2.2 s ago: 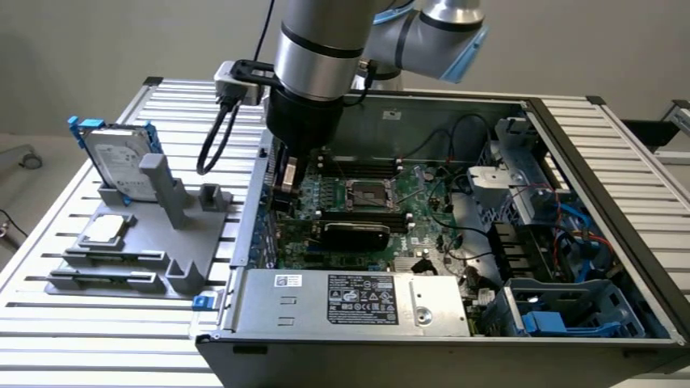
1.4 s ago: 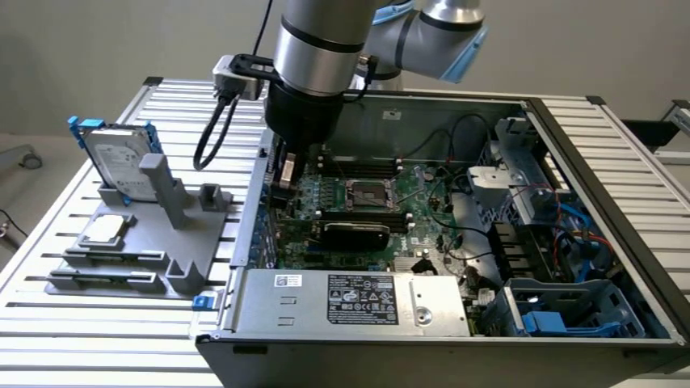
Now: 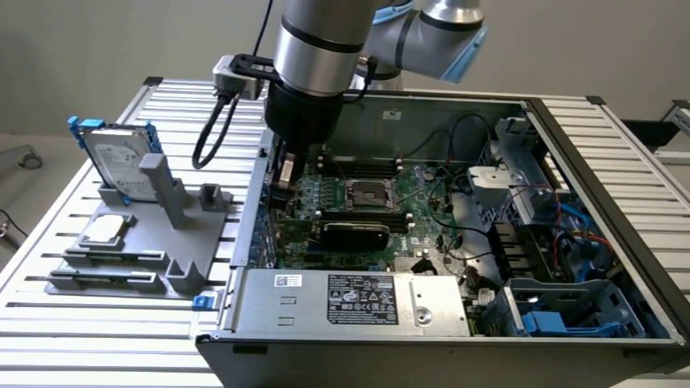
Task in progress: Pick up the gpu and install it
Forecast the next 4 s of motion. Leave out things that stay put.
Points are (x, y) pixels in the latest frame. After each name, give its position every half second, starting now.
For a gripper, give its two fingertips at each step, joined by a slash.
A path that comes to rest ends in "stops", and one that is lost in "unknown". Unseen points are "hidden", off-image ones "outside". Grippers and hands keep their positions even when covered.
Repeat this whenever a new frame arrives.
gripper: (279, 205)/(279, 206) (279, 206)/(279, 207) (279, 206)/(279, 207) (279, 201)/(279, 201) (282, 201)/(281, 201) (288, 201)/(287, 202) (297, 202)/(297, 202) (308, 203)/(308, 203) (318, 203)/(318, 204)

